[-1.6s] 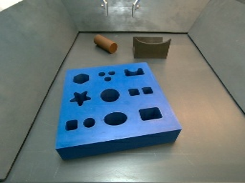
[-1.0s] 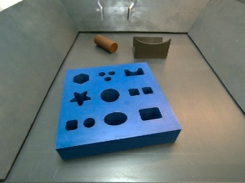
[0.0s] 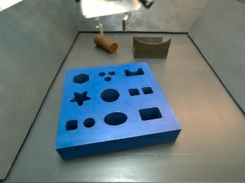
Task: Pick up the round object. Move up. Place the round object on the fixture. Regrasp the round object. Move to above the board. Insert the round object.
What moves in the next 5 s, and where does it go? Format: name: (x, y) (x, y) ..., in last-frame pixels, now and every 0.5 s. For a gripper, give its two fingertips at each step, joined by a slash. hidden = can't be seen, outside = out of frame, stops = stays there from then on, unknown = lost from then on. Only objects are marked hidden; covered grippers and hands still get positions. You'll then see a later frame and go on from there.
brown cylinder: (106, 44) (106, 44) (106, 44) (107, 44) (107, 44) (108, 44) (109, 44) (110, 45) (110, 42) (111, 35) (111, 25)
gripper: (124, 32)/(104, 36) (117, 38)/(97, 42) (116, 44)/(97, 48) (111, 44)/(103, 46) (111, 44)/(103, 46) (112, 45)/(103, 47) (114, 45)/(105, 47) (115, 45)/(106, 47) (115, 43)/(106, 45) (115, 36)/(106, 38) (115, 26)/(106, 28)

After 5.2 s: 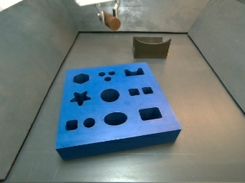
brown cylinder: (111, 21) (110, 6) (112, 1) (122, 4) (132, 5) (141, 4) (148, 2) (151, 1) (152, 2) (151, 10) (151, 26)
gripper: (115, 21)/(106, 23) (114, 8)/(104, 10) (117, 1)/(107, 3) (129, 4)/(118, 5) (139, 5)/(128, 5) (147, 3)/(136, 4) (154, 2)/(142, 3) (159, 2)/(148, 3) (159, 2)/(148, 2) (158, 9)/(147, 9) (157, 29)/(146, 29)

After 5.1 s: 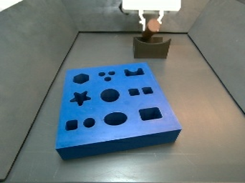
brown cylinder: (151, 29) (152, 37) (151, 39) stops
gripper: (156, 32)/(146, 32) (156, 41)/(147, 40) (164, 36)/(142, 35) (167, 20)/(143, 19) (173, 4)/(146, 2) (177, 2)/outside (176, 2)/outside (175, 3)/outside (173, 3)/outside (173, 2)/outside (173, 0)/outside

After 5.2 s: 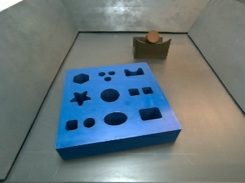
brown cylinder: (151, 39) (151, 39) (151, 39) (151, 39) (151, 39) (151, 39) hidden hidden hidden (147, 21) (145, 4)
gripper: outside outside outside outside (167, 6)/(141, 5) (163, 24)/(140, 24) (161, 37)/(139, 38) (157, 43)/(144, 43) (154, 38)/(144, 37) (153, 23)/(142, 22) (154, 5)/(142, 4)

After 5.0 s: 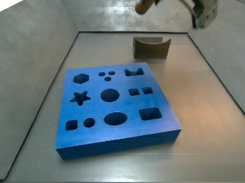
brown cylinder: (145, 4) hidden hidden hidden (126, 23) (126, 25) (125, 29) (125, 32) (126, 40) (124, 50) (120, 62)
gripper: (154, 5)/(142, 4) outside outside outside (135, 26)/(116, 24) (136, 31)/(117, 29) (137, 33)/(117, 31) (136, 35)/(117, 33) (137, 42)/(117, 41) (136, 49)/(116, 48) (132, 62)/(113, 61)

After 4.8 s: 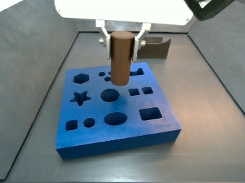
brown cylinder: (121, 58) (117, 67) (114, 73) (111, 76) (110, 77) (108, 82) (104, 89) (103, 91) (105, 94) stops
blue board with shaped holes: (114, 107) (114, 107) (114, 107) (114, 107) (114, 107) (113, 107) (110, 108) stops
gripper: (132, 59)/(114, 58) (131, 68)/(113, 68) (124, 74)/(106, 72) (122, 77)/(103, 76) (121, 76)/(103, 76) (117, 83)/(100, 82) (113, 91)/(96, 92) (112, 93)/(95, 94) (114, 96)/(98, 97) stops

